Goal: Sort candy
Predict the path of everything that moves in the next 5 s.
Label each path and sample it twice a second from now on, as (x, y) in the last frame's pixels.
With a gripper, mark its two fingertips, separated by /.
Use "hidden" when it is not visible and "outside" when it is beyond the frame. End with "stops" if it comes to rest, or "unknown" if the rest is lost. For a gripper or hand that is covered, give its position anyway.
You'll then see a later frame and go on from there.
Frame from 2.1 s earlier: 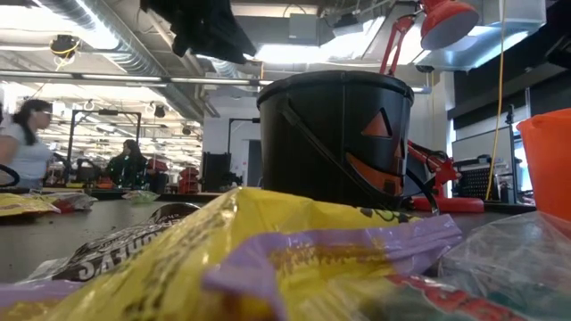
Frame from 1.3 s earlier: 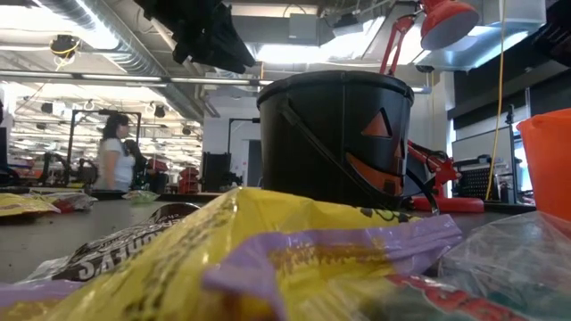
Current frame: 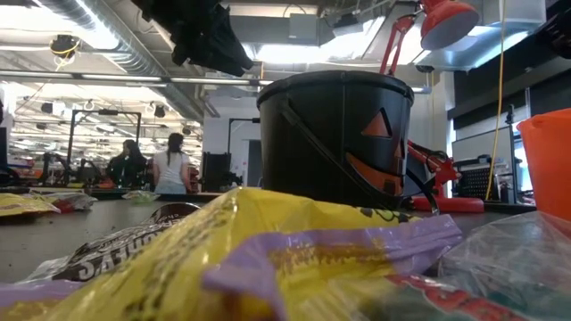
small green candy packet: (140, 196) (140, 196) (140, 196) (140, 196) (140, 195) (140, 194) (173, 152) hidden hidden hidden hidden
left gripper: (243, 75)/(252, 67) (207, 119)/(218, 117) (167, 151)/(178, 152) (131, 184)/(148, 185) (123, 194)/(141, 197) (130, 197)/(140, 199) (176, 155)/(182, 158) outside outside outside outside
right gripper: (532, 40)/(535, 34) (488, 22)/(492, 16) (510, 14)/(513, 9) (515, 12)/(518, 7) (516, 12)/(518, 7) (516, 12)/(518, 7) (515, 12)/(517, 7) outside outside outside outside

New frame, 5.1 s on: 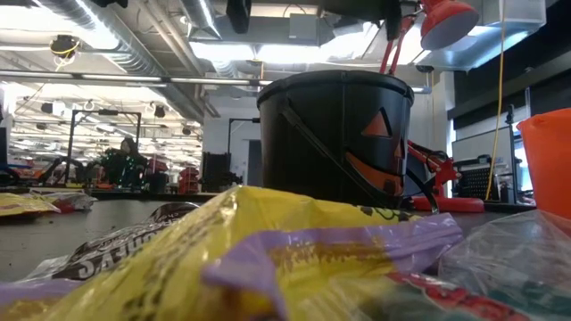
small green candy packet: hidden hidden (297, 1) (298, 1) (300, 2) (301, 4) (305, 8) (403, 21) (538, 58) hidden hidden
left gripper: outside outside (293, 0)/(295, 0) (293, 0)/(296, 0) (294, 1)/(297, 0) (294, 2)/(297, 0) (294, 11)/(295, 3) (272, 20)/(268, 0) (270, 23)/(273, 4) (265, 35)/(270, 18) (260, 45)/(267, 31)
right gripper: outside (308, 2)/(308, 0) (304, 3)/(306, 0) (302, 4)/(305, 0) (302, 4)/(304, 0) (302, 4)/(303, 0) (308, 5)/(310, 1) (393, 11)/(395, 5) (509, 55)/(511, 49) outside outside

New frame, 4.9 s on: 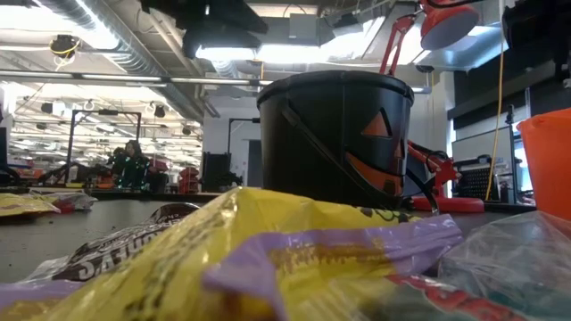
left gripper: (260, 44)/(268, 29) (257, 49)/(265, 36) (254, 55)/(263, 42) (250, 64)/(259, 52) (247, 70)/(256, 59) stops
right gripper: outside outside (534, 73)/(536, 61) (518, 65)/(523, 52) (507, 58)/(514, 47) (498, 56)/(505, 47) (446, 36)/(453, 26) (395, 25)/(406, 10) (391, 16)/(405, 4) outside outside

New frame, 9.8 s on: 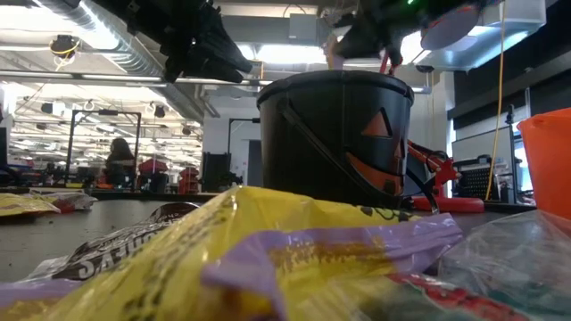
right gripper: (334, 52)/(337, 46) (334, 80)/(346, 86) (327, 55)/(329, 35) outside outside outside outside outside outside outside outside

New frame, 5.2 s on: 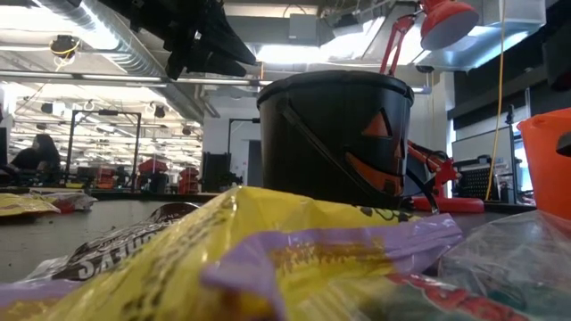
left gripper: (246, 74)/(256, 62) (246, 74)/(256, 63) (246, 75)/(256, 63) (246, 75)/(256, 63) (246, 75)/(256, 63) (247, 89)/(258, 79) (237, 88)/(243, 76) (201, 84)/(203, 72) (95, 145)/(105, 142) (59, 192)/(77, 189) (59, 205)/(77, 201)
right gripper: outside outside outside (331, 11)/(338, 8) (322, 17)/(328, 6) (324, 25)/(325, 6) outside outside outside outside outside

